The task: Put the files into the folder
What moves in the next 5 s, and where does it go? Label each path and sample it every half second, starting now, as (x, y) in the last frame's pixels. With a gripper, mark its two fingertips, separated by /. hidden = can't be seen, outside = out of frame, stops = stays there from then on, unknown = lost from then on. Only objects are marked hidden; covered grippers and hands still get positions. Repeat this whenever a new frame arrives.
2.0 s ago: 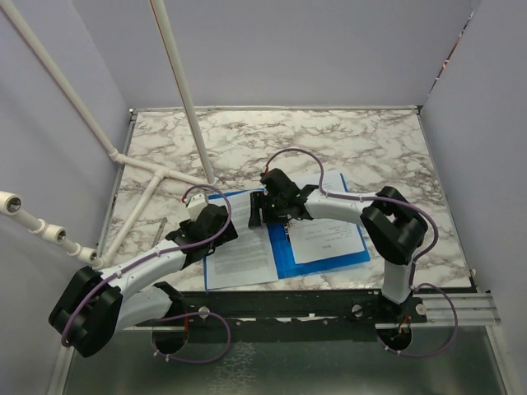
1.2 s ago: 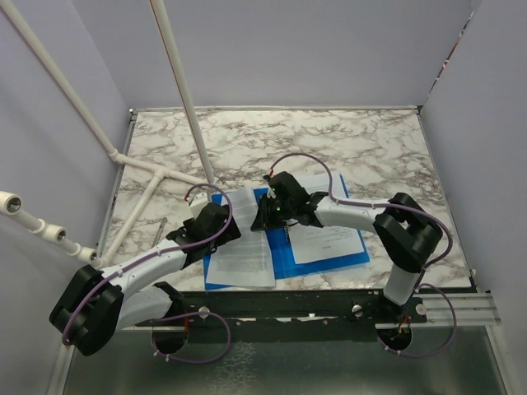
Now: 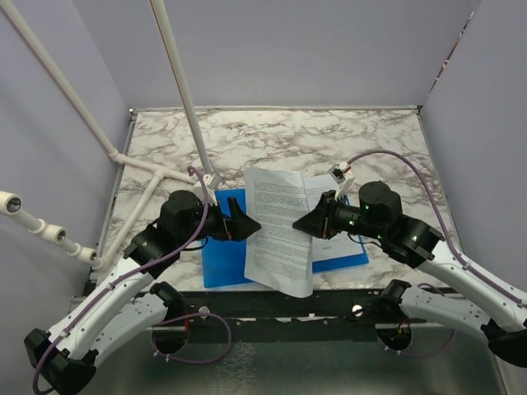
printed paper sheet: (278, 230) (273, 233) (271, 230) (270, 227) (272, 225) (278, 227) (281, 224) (296, 215) (320, 210) (326, 212) (324, 206)
robot's left gripper: (239, 222)/(260, 225) (254, 225)/(265, 236) (259, 235)/(260, 237) (256, 236)/(256, 236) (254, 236)/(254, 236) (256, 237)/(256, 237) (257, 235)/(257, 235) (248, 220)/(259, 227) (233, 212)/(254, 212) (234, 223)/(258, 220) (228, 235)/(254, 231)
robot's right gripper: (294, 224)/(296, 224) (290, 227)/(292, 225) (292, 223)/(293, 222) (288, 229)/(294, 221) (289, 238)/(289, 227) (300, 234)/(299, 226) (296, 228)/(296, 228) (307, 214)/(307, 214) (332, 210)/(332, 210) (331, 207)/(331, 207) (327, 195)/(328, 195)

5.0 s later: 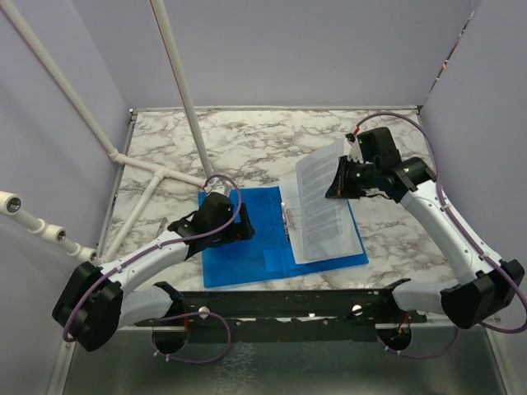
printed paper sheet: (324, 206) (318, 207) (317, 217) (318, 214) (319, 214) (319, 216) stops
robot's right gripper: (327, 195)/(328, 195) (323, 195)/(323, 195) (324, 207)/(324, 207) (324, 203)/(324, 203) (326, 201)/(326, 201) (327, 205)/(327, 205) (324, 207)/(325, 207) (317, 206)/(324, 205) (319, 205)/(333, 203) (327, 191)/(345, 189) (313, 189)/(331, 187)

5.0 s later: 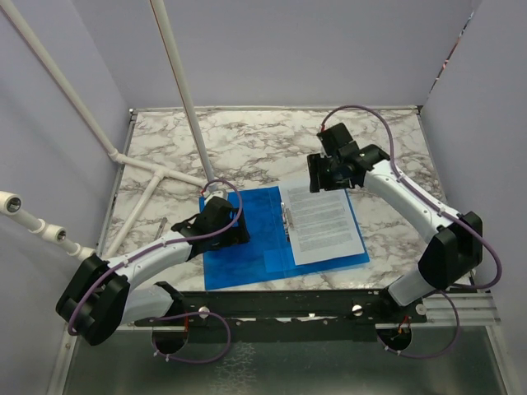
printed paper sheet: (321, 219) (321, 219) (321, 219) (321, 219) (322, 220) (328, 225) (331, 227) stops
blue folder: (282, 230) (282, 230) (282, 230) (282, 230) (282, 231) (287, 239) (291, 244) stops
robot's left gripper: (223, 240)/(248, 236) (221, 235)/(248, 230) (219, 234)/(246, 229) (219, 234)/(245, 229) (219, 234)/(245, 229) (223, 238)/(250, 233) (234, 244)/(261, 240) stops
robot's right gripper: (311, 190)/(329, 188) (287, 209)/(299, 208) (286, 218)/(294, 217) (287, 221)/(291, 220) (290, 223)/(292, 223) (297, 231)/(298, 231) (301, 235)/(302, 234) (299, 238)/(305, 236) (300, 238)/(307, 236) (303, 237)/(306, 236) (306, 237)/(306, 237)

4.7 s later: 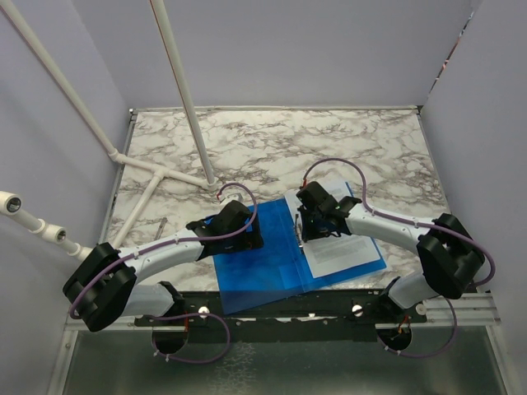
robot's left gripper: (236, 246)/(262, 242) (236, 246)/(262, 242) (236, 246)/(263, 242) (236, 246)/(263, 242) (236, 242)/(264, 241) (233, 257)/(262, 260) (229, 263)/(258, 266) (229, 264)/(258, 266) (229, 262)/(258, 264) stops
robot's right gripper: (304, 237)/(306, 236) (306, 239)/(307, 239) (306, 241)/(307, 241) (305, 230)/(308, 230) (297, 226)/(302, 225) (292, 234)/(298, 233) (294, 239)/(299, 237) (296, 241)/(300, 240) (299, 244)/(299, 244) (302, 250)/(302, 250) (304, 255)/(304, 255)

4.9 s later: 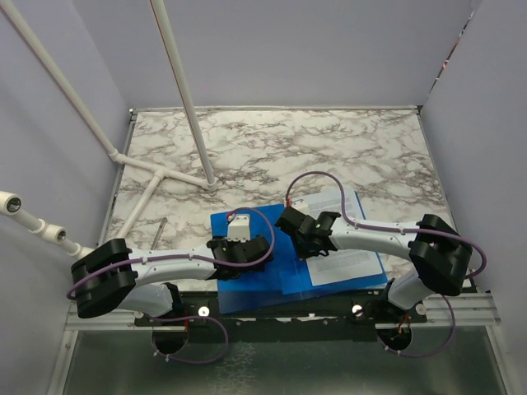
printed paper sheet: (338, 236) (338, 236) (338, 236) (338, 236) (337, 236) (336, 236) (336, 236) (336, 235) (339, 231) (345, 226) (350, 223)
blue folder: (296, 250) (296, 250) (296, 250) (296, 250) (295, 250) (294, 249) (294, 249) (294, 249) (296, 246) (300, 240) (304, 235)
robot's left gripper: (229, 261)/(258, 261) (229, 261)/(258, 261) (230, 260)/(259, 260) (231, 260)/(259, 259) (233, 260)/(262, 260) (233, 247)/(262, 245) (219, 242)/(250, 240) (217, 243)/(248, 241) (211, 244)/(242, 240) (210, 240)/(237, 230) (227, 240)/(251, 232)
robot's right gripper: (304, 254)/(304, 254) (303, 257)/(303, 257) (302, 258)/(302, 258) (295, 252)/(295, 252) (295, 243)/(304, 242) (296, 247)/(304, 245) (298, 242)/(302, 241) (298, 241)/(299, 240) (302, 236)/(302, 236) (309, 231)/(310, 231) (314, 227)/(314, 227)

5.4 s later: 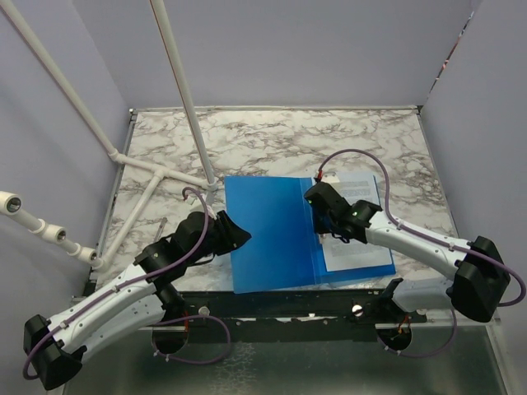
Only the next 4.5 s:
printed paper sheet: (352, 221) (345, 226) (323, 234) (303, 238) (292, 239) (292, 240) (278, 235) (267, 235) hidden hidden
blue folder: (308, 230) (305, 234) (289, 238) (275, 239) (267, 238) (271, 239) (268, 235) (264, 235) (264, 238) (264, 241)
robot's left gripper: (241, 237)/(249, 234) (245, 235)/(245, 235) (235, 236)/(235, 236) (225, 230)/(225, 230) (220, 227)/(220, 227) (228, 222)/(228, 222) (240, 217)/(248, 216) (252, 223)/(273, 221) (263, 224)/(286, 221) (261, 220)/(286, 218)
robot's right gripper: (318, 223)/(318, 223) (312, 228)/(312, 228) (291, 225)/(301, 223) (300, 216)/(323, 213) (315, 239)/(340, 238) (305, 240)/(328, 242) (291, 234)/(311, 237) (284, 233)/(303, 236) (304, 230)/(326, 234) (310, 222)/(331, 224)

